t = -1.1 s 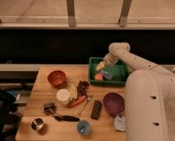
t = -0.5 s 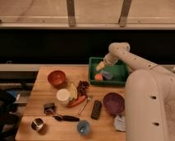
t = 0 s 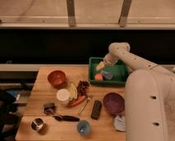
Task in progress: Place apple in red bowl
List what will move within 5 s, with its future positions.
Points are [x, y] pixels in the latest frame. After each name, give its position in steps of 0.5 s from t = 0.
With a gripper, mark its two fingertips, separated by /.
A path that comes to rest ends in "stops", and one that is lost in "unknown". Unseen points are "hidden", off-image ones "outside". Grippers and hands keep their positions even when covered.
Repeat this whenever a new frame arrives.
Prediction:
orange-red apple: [99, 77] [99, 77] [99, 77] [99, 77] [99, 77] [99, 77] [102, 76] [103, 72] [98, 65] [84, 60] [78, 61]
robot's right gripper: [99, 69]/[112, 65] [99, 69]/[112, 65] [99, 70]/[111, 65] [97, 72]/[109, 67] [96, 75]/[108, 70] [96, 78]/[107, 74] [100, 77]/[104, 76] [101, 72]/[105, 71] [97, 65]/[100, 64] [84, 61]/[86, 59] [75, 63]/[78, 61]

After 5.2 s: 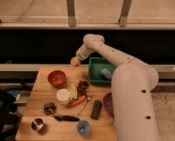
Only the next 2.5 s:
orange-red apple: [75, 62] [71, 64] [65, 67] [59, 71] [56, 75] [56, 77]
robot's right gripper: [75, 63]/[78, 61] [71, 66]/[73, 64] [66, 68]/[68, 66] [60, 73]/[62, 69] [55, 79]/[60, 70] [55, 78]/[60, 69]

